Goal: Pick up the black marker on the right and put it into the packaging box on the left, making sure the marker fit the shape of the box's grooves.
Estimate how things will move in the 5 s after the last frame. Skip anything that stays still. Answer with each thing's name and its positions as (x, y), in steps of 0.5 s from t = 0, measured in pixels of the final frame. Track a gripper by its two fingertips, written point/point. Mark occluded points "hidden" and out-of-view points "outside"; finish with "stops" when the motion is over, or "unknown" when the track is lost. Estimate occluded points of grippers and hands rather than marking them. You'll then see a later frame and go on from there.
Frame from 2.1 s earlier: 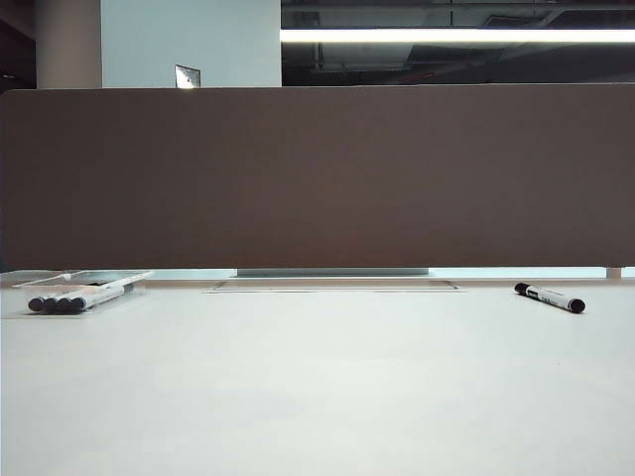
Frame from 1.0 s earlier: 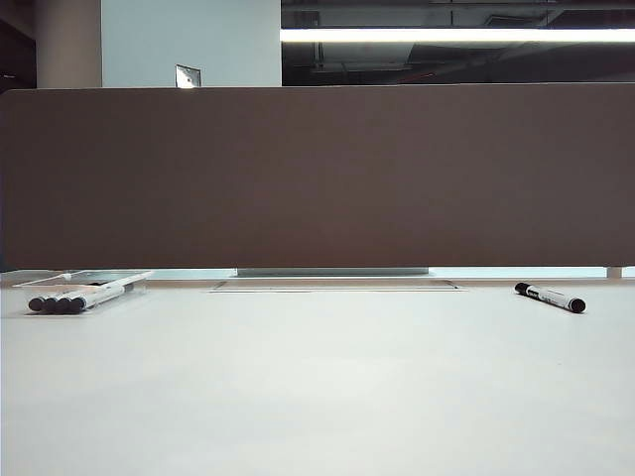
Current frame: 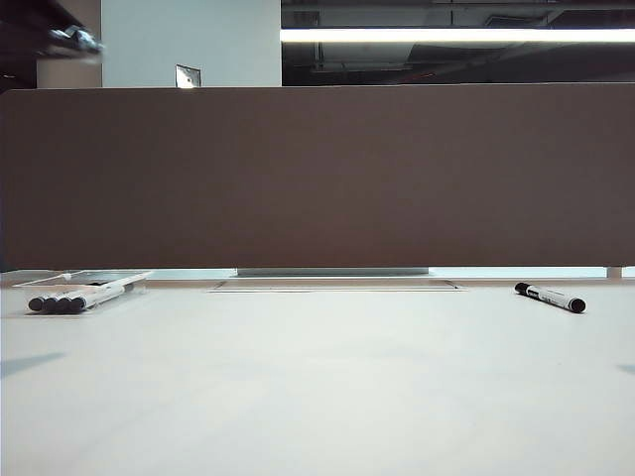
black-capped white marker: (550, 297) (550, 297) (550, 297) (550, 297) (550, 297) (550, 297) (550, 297) (550, 297) (549, 296) (544, 275) (505, 224)
robot's left gripper: (86, 33)/(89, 31) (118, 71)/(120, 70) (120, 41)/(122, 40) (120, 41)/(122, 40) (120, 41)/(122, 40) (120, 41)/(122, 40) (120, 41)/(122, 40) (119, 44)/(122, 43) (119, 45)/(122, 43) (118, 51)/(121, 49) (154, 147)/(157, 146)
robot's right gripper: outside outside outside (573, 187)/(625, 193) (532, 229)/(579, 237) (526, 264)/(571, 269) (533, 281)/(573, 283) (532, 300)/(571, 302) (541, 301)/(560, 301) (547, 283)/(555, 283) (507, 228)/(515, 229)

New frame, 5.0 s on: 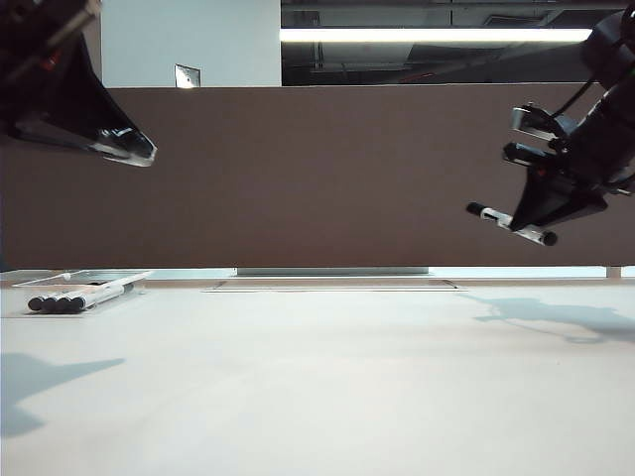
black-capped white marker: (512, 224) (438, 222) (366, 219) (303, 217) (278, 213) (273, 214) (273, 216) (276, 217) (275, 220) (262, 224) (211, 223)
robot's left gripper: (150, 143)/(152, 142) (190, 152)/(193, 150) (264, 185)/(267, 182) (265, 219)/(288, 188) (262, 207)/(298, 146) (265, 205)/(296, 152) (269, 217)/(291, 181) (275, 208)/(288, 188) (278, 201)/(285, 191) (274, 204)/(281, 194) (212, 201)/(220, 194)
robot's right gripper: (513, 228)/(520, 229) (395, 208)/(402, 212) (310, 220)/(318, 225) (301, 226)/(309, 232) (280, 221)/(289, 228) (275, 225)/(283, 232) (270, 226)/(279, 232) (274, 227)/(283, 233) (272, 227)/(281, 233) (255, 209)/(294, 239) (348, 223)/(349, 224)

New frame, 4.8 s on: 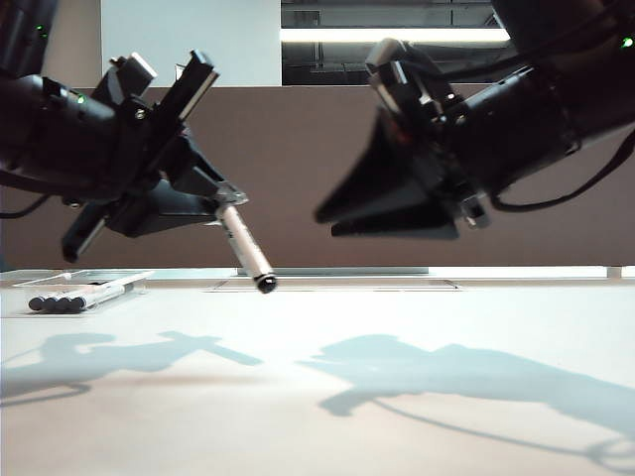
black-capped white marker: (234, 226) (159, 215) (61, 203) (54, 213) (80, 230) (99, 243) (105, 253) (104, 259) (102, 261) (111, 291) (113, 297)
robot's left gripper: (236, 205)/(244, 196) (169, 201)/(177, 197) (68, 184)/(77, 182) (62, 165)/(71, 164) (85, 201)/(92, 200) (114, 219)/(121, 219) (116, 231)/(123, 231) (117, 241)/(124, 240) (115, 242)/(126, 242) (114, 239)/(128, 239) (119, 222)/(121, 222)
robot's right gripper: (313, 217)/(331, 231) (369, 247)/(370, 247) (368, 247)/(369, 248) (378, 261)/(380, 261) (380, 260)/(381, 260) (376, 253)/(378, 253) (376, 253)/(378, 253) (376, 253)/(378, 253) (375, 251)/(377, 251) (374, 246)/(375, 246) (386, 240)/(387, 240)

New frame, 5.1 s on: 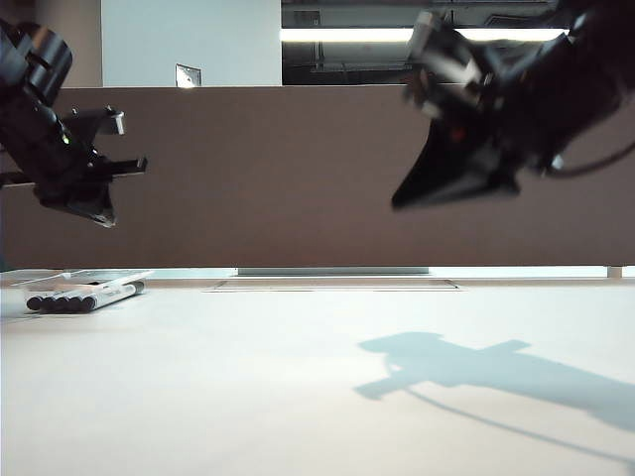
robot's left gripper: (114, 217)/(117, 217) (75, 165)/(78, 165) (41, 130)/(44, 130) outside outside outside outside outside stops
robot's right gripper: (394, 204)/(396, 205) (464, 113)/(466, 114) (544, 83)/(546, 84) (564, 57)/(565, 58) (564, 57)/(565, 58) (564, 57)/(566, 58) (564, 58)/(566, 59) (564, 58)/(566, 59) (564, 58)/(566, 59) (568, 60)/(570, 61) outside

